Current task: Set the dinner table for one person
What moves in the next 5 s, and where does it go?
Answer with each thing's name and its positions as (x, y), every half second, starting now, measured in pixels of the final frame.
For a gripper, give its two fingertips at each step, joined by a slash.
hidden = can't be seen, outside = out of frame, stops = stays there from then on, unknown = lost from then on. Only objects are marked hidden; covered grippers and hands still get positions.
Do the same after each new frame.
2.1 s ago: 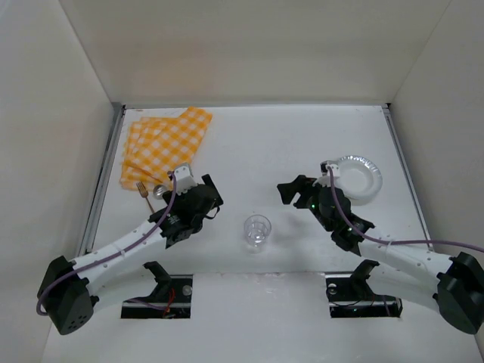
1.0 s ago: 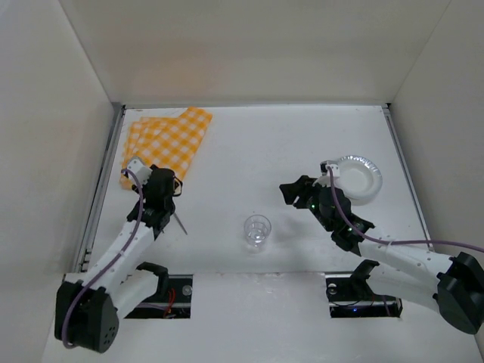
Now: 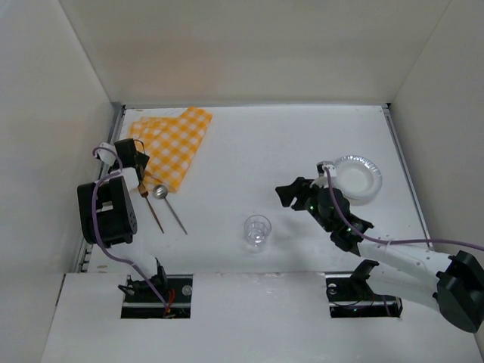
orange checkered cloth: (164, 148) (179, 143) (197, 137) (221, 134) (228, 140) (236, 146) (244, 149) (254, 148) (257, 146) stops
robot's left gripper: (136, 172)/(142, 161) (138, 163)/(141, 157) (166, 146)/(166, 146) (278, 127)/(281, 127) (230, 141)/(241, 138) (186, 176)/(197, 169) (185, 170)/(190, 166) (195, 160)/(200, 156) (197, 155)/(205, 149) (197, 160)/(205, 155) (198, 189)/(199, 188)
robot's right gripper: (276, 187)/(289, 187) (274, 190)/(287, 189) (273, 190)/(286, 190) (287, 183)/(299, 185) (300, 176)/(316, 184) (297, 163)/(307, 173) (294, 155)/(295, 157) (304, 175)/(304, 175) (302, 161)/(308, 168) (307, 153)/(320, 165) (363, 178)/(370, 192)

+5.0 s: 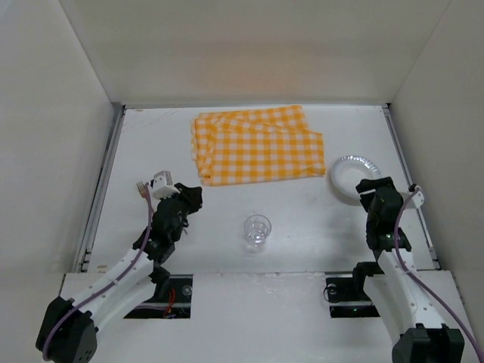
white plate: (356, 178) (358, 176) (361, 172) (323, 150) (264, 134) (255, 140) (255, 144) stops
clear drinking glass: (257, 230) (257, 230) (257, 230) (257, 230) (257, 230) (257, 230) (257, 230) (257, 230) (259, 218) (271, 153) (287, 114)
robot's left gripper: (198, 188)/(199, 188) (196, 190)/(207, 185) (194, 189)/(205, 184) (190, 190)/(202, 184) (188, 191)/(200, 185) (187, 191)/(199, 185) (187, 191)/(199, 185) (193, 190)/(197, 188) (191, 190)/(197, 187) stops
robot's right gripper: (365, 179)/(373, 195) (367, 190)/(372, 207) (373, 188)/(373, 190) (346, 148)/(347, 150) (276, 134)/(277, 135) (269, 145)/(271, 147) (270, 143)/(285, 153) (259, 199)/(274, 195) (265, 223)/(266, 222) (284, 135)/(286, 135) (302, 112)/(303, 112)

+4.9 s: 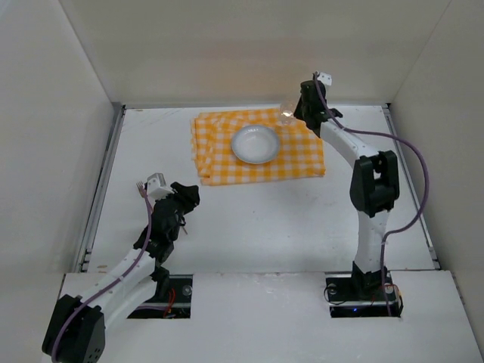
silver spoon: (170, 208) (170, 208) (170, 208) (170, 208) (170, 208) (170, 208) (180, 203) (231, 173) (283, 143) (291, 143) (289, 148)
robot's left gripper: (188, 190)/(195, 186) (187, 191)/(194, 187) (184, 194)/(191, 189) (175, 195)/(183, 190) (169, 207)/(175, 204) (171, 212)/(175, 209) (179, 206)/(180, 206) (257, 155)/(258, 155) (291, 140)/(292, 139) (293, 146)/(293, 146) (291, 150)/(292, 149)
robot's right gripper: (301, 109)/(302, 110) (301, 112)/(303, 113) (298, 114)/(306, 117) (296, 97)/(317, 104) (289, 159)/(289, 159) (285, 194)/(287, 194) (284, 192)/(296, 193) (320, 186)/(328, 191) (331, 186)/(336, 190) (328, 186)/(334, 191) (325, 187)/(332, 192)

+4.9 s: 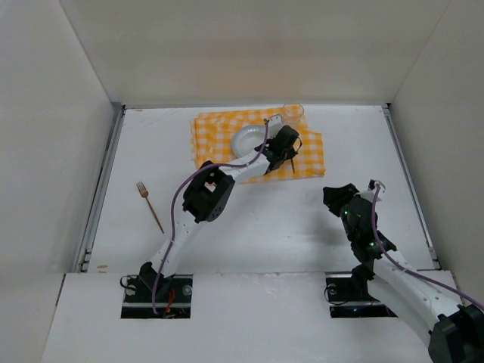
copper fork: (150, 206) (150, 206) (150, 206) (150, 206) (151, 205) (176, 177) (207, 142) (214, 147) stops
robot's left gripper: (292, 149)/(292, 149) (286, 154)/(293, 152) (242, 165)/(246, 164) (152, 214)/(157, 209) (154, 216)/(155, 214) (166, 203)/(167, 202) (213, 147)/(214, 147) (217, 153)/(217, 153) (195, 162)/(215, 156) (172, 197)/(194, 185) (171, 214)/(191, 199)
robot's right gripper: (325, 187)/(332, 192) (325, 187)/(332, 192) (320, 192)/(322, 194) (307, 194)/(312, 196) (304, 195)/(309, 197) (304, 193)/(311, 196) (301, 194)/(309, 197) (301, 195)/(309, 197) (300, 195)/(309, 197) (294, 195)/(312, 200) (295, 190)/(316, 196)

